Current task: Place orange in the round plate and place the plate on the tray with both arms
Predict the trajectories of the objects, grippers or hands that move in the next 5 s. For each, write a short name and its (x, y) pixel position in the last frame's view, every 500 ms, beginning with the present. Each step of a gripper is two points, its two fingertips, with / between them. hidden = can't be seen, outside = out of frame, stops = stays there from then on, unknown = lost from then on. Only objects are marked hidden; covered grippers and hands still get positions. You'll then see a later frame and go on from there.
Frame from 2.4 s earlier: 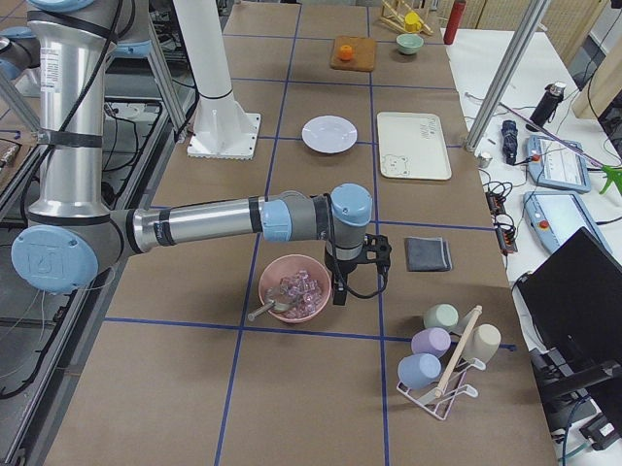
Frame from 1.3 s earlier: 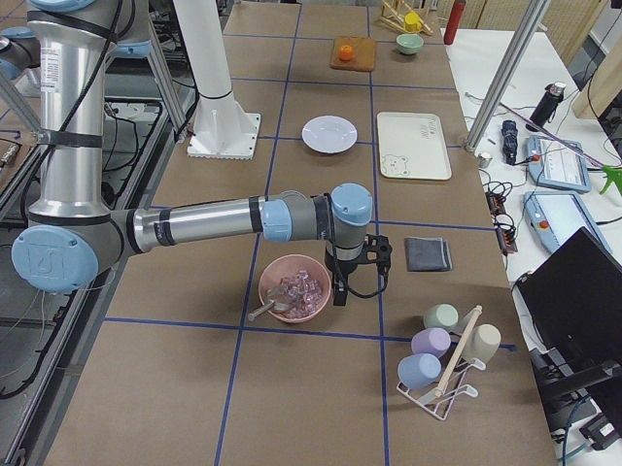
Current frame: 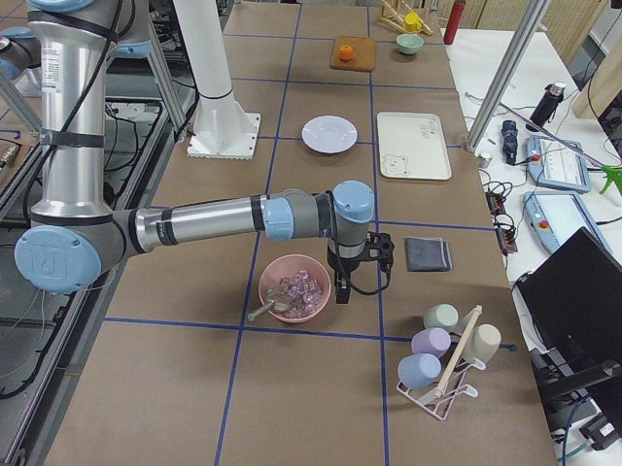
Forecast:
orange: (346, 52) (346, 52) (346, 52) (346, 52) (346, 52) (346, 52) (347, 53) (348, 54) (344, 71) (335, 99) (328, 121)
robot's left gripper: outside outside (354, 7)/(353, 15) (353, 31)/(352, 40) (349, 41)/(348, 51) (347, 47)/(345, 57) (347, 50)/(346, 58) (347, 51)/(347, 59) (347, 66)/(348, 74) (334, 100)/(335, 109) (331, 119)/(332, 130)
robot's right gripper: (339, 270)/(340, 300) (339, 268)/(340, 299) (338, 264)/(339, 295) (339, 261)/(341, 292) (339, 259)/(342, 290) (340, 259)/(342, 289) (340, 259)/(342, 289) (341, 258)/(343, 288) (344, 252)/(348, 282) (345, 245)/(350, 274) (345, 244)/(350, 272)

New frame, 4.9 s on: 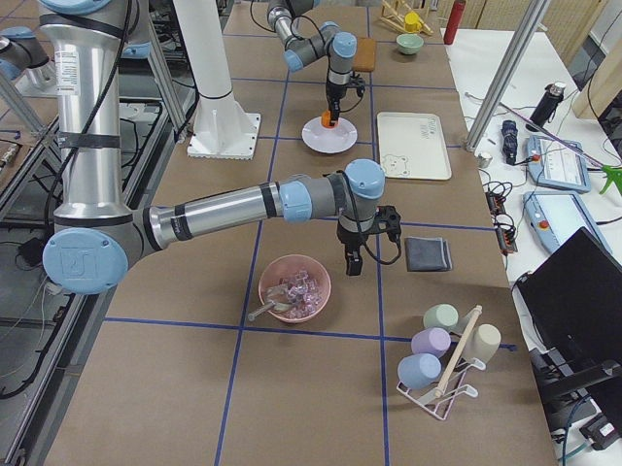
orange: (328, 119) (328, 125) (327, 131) stops
robot's left gripper: (331, 116)/(332, 126) (331, 125)/(332, 135) (329, 128)/(330, 138) (328, 126)/(329, 140) (336, 111)/(337, 124) (344, 83)/(344, 94) (356, 67)/(357, 76) (361, 57)/(363, 66) (365, 52)/(368, 61) stops
robot's right gripper: (345, 244)/(350, 273) (345, 243)/(350, 272) (346, 239)/(351, 268) (348, 222)/(354, 250) (353, 181)/(355, 208) (349, 161)/(351, 187) (353, 158)/(354, 182) (346, 147)/(345, 172) (335, 138)/(331, 161) (331, 134)/(323, 155) (327, 137)/(319, 157)

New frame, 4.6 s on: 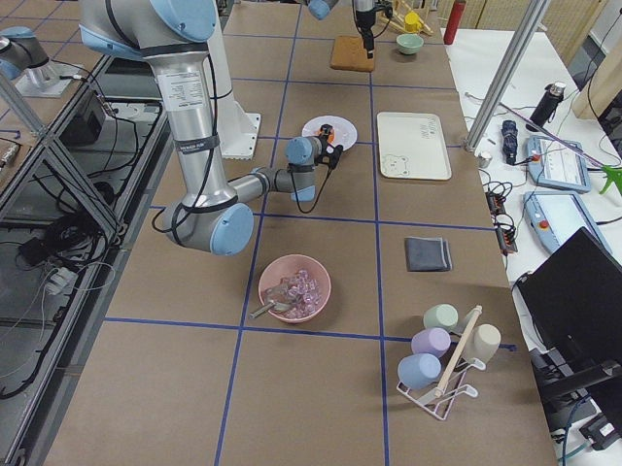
orange: (326, 134) (326, 133) (327, 132) (329, 130) (333, 125) (345, 122) (357, 118) (381, 124) (410, 132) (419, 136) (420, 138)
white round plate: (329, 134) (330, 133) (330, 132) (332, 130) (334, 126) (342, 122) (350, 119) (373, 123) (400, 132) (409, 135) (411, 137)
robot's left gripper: (366, 49)/(370, 59) (365, 49)/(369, 59) (365, 49)/(368, 59) (364, 49)/(367, 59) (365, 48)/(367, 58) (365, 48)/(368, 58) (369, 42)/(372, 52) (374, 32)/(377, 42) (374, 24)/(376, 34) stops
robot's right gripper: (330, 134)/(322, 155) (327, 137)/(318, 157) (328, 134)/(320, 153) (328, 135)/(323, 148) (326, 137)/(325, 140) (328, 131)/(328, 132) (339, 125)/(339, 126) (367, 126)/(366, 127) (389, 133)/(389, 134) (400, 139)/(399, 140) (396, 140)/(396, 141)

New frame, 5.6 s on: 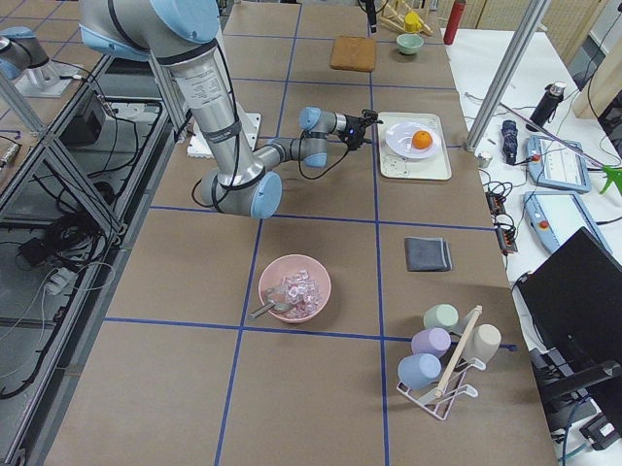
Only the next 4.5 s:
robot's left gripper: (371, 23)/(374, 33) (370, 21)/(371, 32) (370, 12)/(367, 22) outside/(363, 9) outside/(356, 5) outside/(355, 2) outside stops
robot's right gripper: (382, 125)/(373, 142) (375, 122)/(365, 143) (388, 132)/(381, 155) (384, 183)/(385, 209) (365, 248)/(375, 276) (360, 276)/(375, 306) (356, 279)/(370, 310) (358, 270)/(370, 301) (364, 264)/(372, 295) (366, 260)/(372, 291)

